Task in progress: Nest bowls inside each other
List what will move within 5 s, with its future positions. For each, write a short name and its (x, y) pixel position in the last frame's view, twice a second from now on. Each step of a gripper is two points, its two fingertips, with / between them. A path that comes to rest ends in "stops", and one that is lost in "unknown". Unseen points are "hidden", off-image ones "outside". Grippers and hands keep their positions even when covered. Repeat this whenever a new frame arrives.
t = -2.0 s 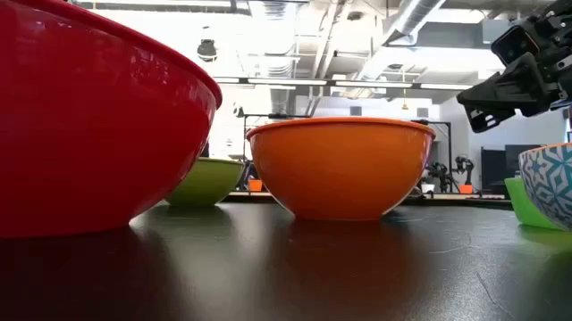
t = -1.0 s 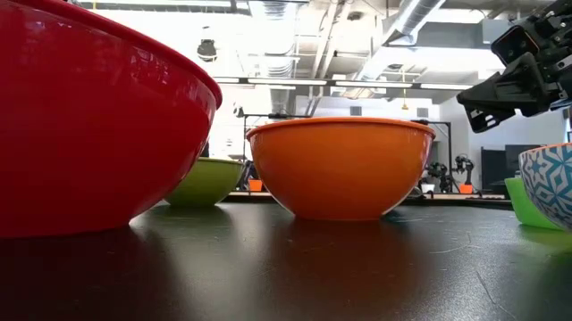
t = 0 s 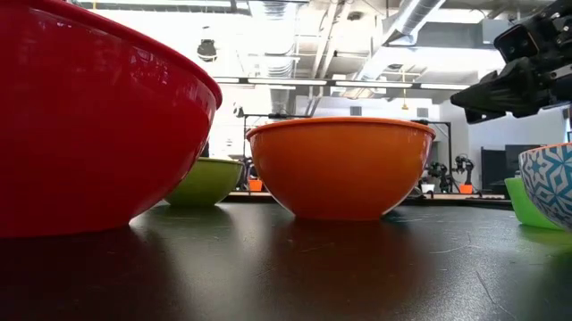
large red bowl: (97, 118) (97, 118) (97, 118) (97, 118) (97, 118) (97, 118) (97, 118) (97, 118) (97, 118) (97, 118) (78, 129)
orange bowl: (341, 169) (341, 169) (341, 169) (341, 169) (341, 169) (341, 169) (341, 169) (335, 132) (328, 86) (284, 51) (183, 43)
left gripper: outside outside (147, 26)/(143, 31) (136, 32)/(132, 38) (125, 37)/(122, 45) (114, 43)/(111, 52) (113, 41)/(109, 50) (113, 40)/(110, 49) (114, 39)/(111, 48) (137, 24)/(132, 33) outside
right gripper: (450, 98)/(453, 102) (445, 62)/(450, 65) (413, 0)/(424, 0) (399, 39)/(414, 40) (385, 77)/(405, 80) (371, 116)/(395, 120) (394, 153)/(416, 157) (391, 127)/(407, 133) (383, 84)/(391, 95) (344, 72)/(350, 84) (280, 61)/(285, 74)

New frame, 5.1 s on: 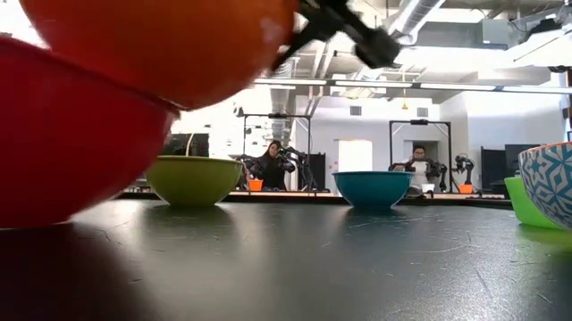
large red bowl: (73, 132) (52, 138) (49, 140) (49, 140) (53, 138) (69, 131) (76, 127) stops
orange bowl: (161, 43) (98, 36) (88, 30) (58, 46) (48, 88) (63, 95) (64, 107) (64, 114) hidden hidden hidden
right gripper: (266, 59)/(271, 71) (180, 54)/(183, 69) (164, 49)/(167, 61) (129, 64)/(128, 75) (116, 89)/(120, 102) (144, 96)/(153, 107) (143, 93)/(156, 106) (129, 85)/(160, 109) (156, 93)/(189, 114) (209, 111)/(235, 121) (223, 155)/(244, 163)

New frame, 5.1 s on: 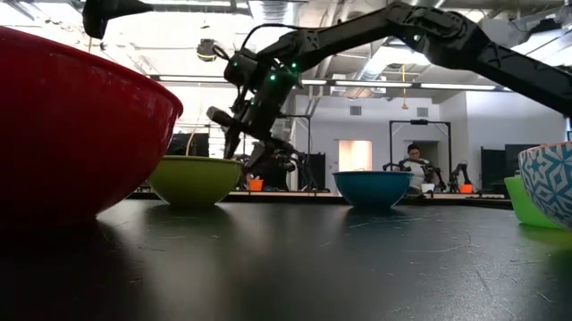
olive green bowl: (192, 181) (202, 169) (203, 124) (142, 63) (63, 59) hidden hidden hidden hidden hidden hidden
left gripper: (150, 0)/(154, 8) (150, 0)/(154, 10) (152, 0)/(154, 6) (154, 0)/(156, 0) (154, 0)/(157, 0) (155, 0)/(157, 0) (155, 0)/(157, 0) (159, 0)/(160, 3) (163, 4)/(161, 18) (161, 11)/(155, 33) (161, 12)/(155, 35)
right gripper: (224, 165)/(244, 173) (241, 151)/(252, 155) (254, 104)/(260, 107) (212, 55)/(219, 62) (145, 64)/(155, 78) (149, 57)/(168, 76) (154, 50)/(181, 74) (254, 64)/(274, 78) (339, 113)/(353, 117) (386, 151)/(399, 155) (394, 167)/(404, 171)

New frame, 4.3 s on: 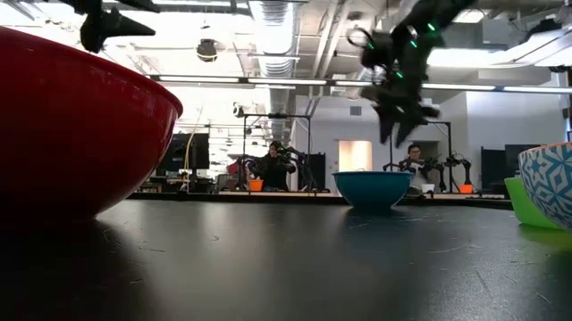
teal bowl: (373, 190) (374, 190) (374, 191) (319, 116) (250, 21) (110, 44) hidden hidden hidden hidden hidden
left gripper: (161, 11)/(156, 33) (161, 12)/(155, 34) (162, 13)/(155, 35) (153, 16)/(148, 34) (142, 20)/(140, 31) (139, 20)/(137, 32) (137, 24)/(135, 37) (136, 27)/(134, 40) stops
right gripper: (382, 144)/(397, 148) (391, 161)/(402, 165) (399, 177)/(407, 181) (352, 110)/(360, 116) (291, 21)/(299, 31) (166, 48)/(175, 58) (118, 73)/(130, 85) (112, 82)/(137, 101) (100, 78)/(143, 109) (108, 79)/(140, 102) (117, 79)/(138, 96)

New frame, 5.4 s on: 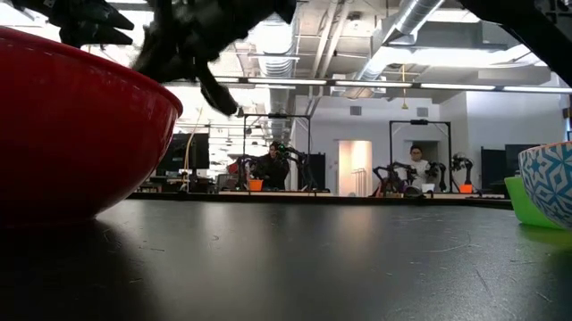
blue and white patterned bowl: (552, 185) (552, 185) (552, 185) (552, 185) (552, 185) (555, 176) (524, 52) (214, 4) (47, 48) hidden hidden
right gripper: (123, 79)/(136, 91) (261, 42)/(274, 34) outside outside (570, 94)/(570, 96) (570, 152)/(570, 156) (563, 22)/(570, 29) (241, 2)/(250, 12) (109, 61)/(120, 70) (98, 89)/(109, 100) (98, 87)/(119, 100)

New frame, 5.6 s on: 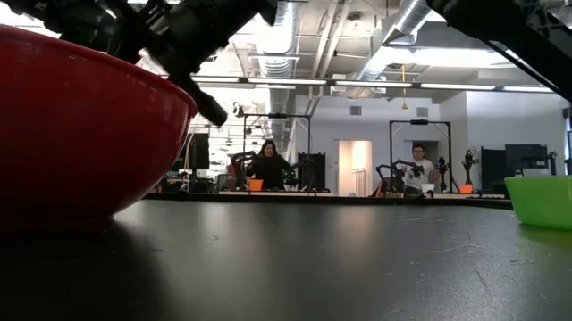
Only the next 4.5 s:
small bright green bowl: (545, 202) (545, 202) (545, 202) (545, 202) (545, 202) (525, 177) (473, 114) (360, 70) (153, 53) (63, 63)
right gripper: (97, 84)/(130, 100) (260, 97)/(290, 107) (424, 109)/(449, 115) (549, 138)/(565, 139) (567, 174)/(570, 174) (545, 165)/(554, 166) (499, 104)/(509, 107) (397, 70)/(407, 75) (209, 76)/(218, 83) (124, 86)/(134, 95)

